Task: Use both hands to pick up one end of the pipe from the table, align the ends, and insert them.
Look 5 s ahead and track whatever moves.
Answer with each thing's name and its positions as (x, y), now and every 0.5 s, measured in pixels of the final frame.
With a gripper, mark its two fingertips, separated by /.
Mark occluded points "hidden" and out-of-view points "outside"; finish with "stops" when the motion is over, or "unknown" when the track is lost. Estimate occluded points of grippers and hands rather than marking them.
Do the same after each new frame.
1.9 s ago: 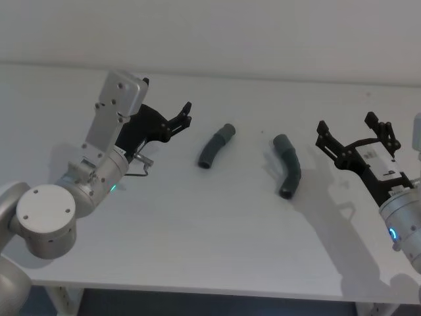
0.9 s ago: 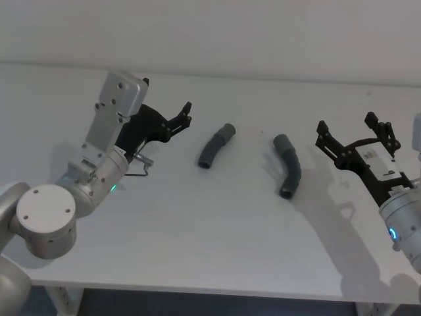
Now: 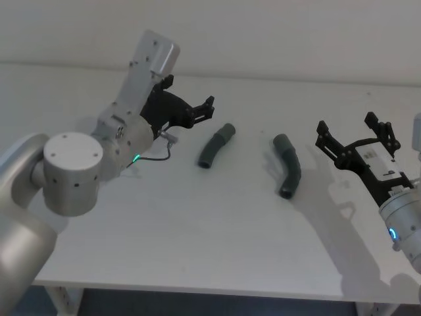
robot's left gripper: (173, 78)/(211, 101) (177, 95)/(213, 117) (182, 102)/(215, 125) (189, 108)/(222, 130) (197, 114)/(229, 136) (199, 118)/(231, 139) (203, 121)/(234, 142) (206, 126)/(237, 147) (210, 131)/(235, 148) (217, 137)/(228, 144) (217, 137)/(228, 144)

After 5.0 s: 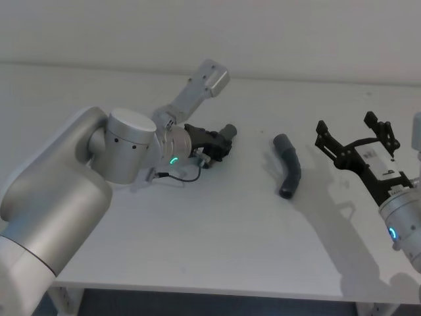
robot's right gripper: (321, 123)/(367, 113) (302, 132)/(346, 115) (290, 147)/(331, 128) (285, 149)/(327, 134) (280, 156)/(321, 144) (276, 161)/(316, 149) (271, 165)/(311, 154) (270, 168)/(309, 157) (271, 170)/(307, 160) (279, 169)/(298, 163) (284, 168)/(294, 164)

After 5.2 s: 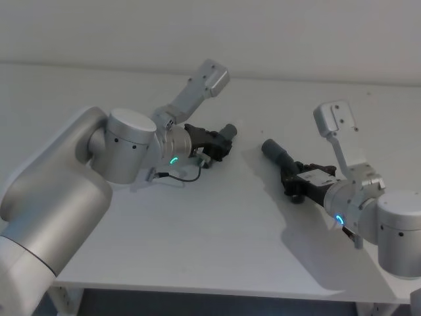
grey hose with white connector: (220, 143) (230, 132) (230, 112) (223, 104) (224, 105) (230, 113) (229, 126) (225, 131) (225, 133) (227, 135) (230, 136)
grey hose with open socket: (287, 169) (287, 163) (301, 142) (315, 128) (316, 129) (312, 135) (314, 139) (315, 147) (317, 150) (318, 152) (319, 154)
robot's left gripper: (217, 137)/(228, 144) (227, 125)/(237, 133) (232, 101)/(242, 110) (219, 98)/(228, 108) (227, 97)/(234, 109) (239, 105)/(244, 118) (234, 121)/(236, 135) (228, 126)/(228, 141) (232, 129)/(232, 144) (234, 131)/(234, 146) (235, 131)/(234, 146)
robot's right gripper: (284, 168)/(294, 164) (284, 162)/(294, 159) (295, 140)/(306, 136) (315, 129)/(326, 124) (316, 134)/(326, 127) (311, 141)/(319, 132) (313, 145)/(320, 134) (316, 153)/(322, 141) (319, 159)/(324, 147) stops

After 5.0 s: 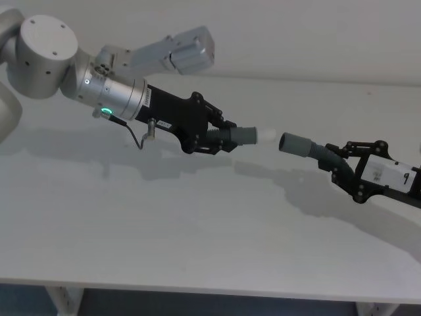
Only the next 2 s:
grey hose with white connector: (230, 136) (232, 138) (235, 139) (238, 142) (239, 143)
robot's left gripper: (235, 131)/(234, 146) (237, 132)/(237, 147) (240, 134)/(240, 149) (243, 137)/(243, 152) (244, 139)/(243, 154)

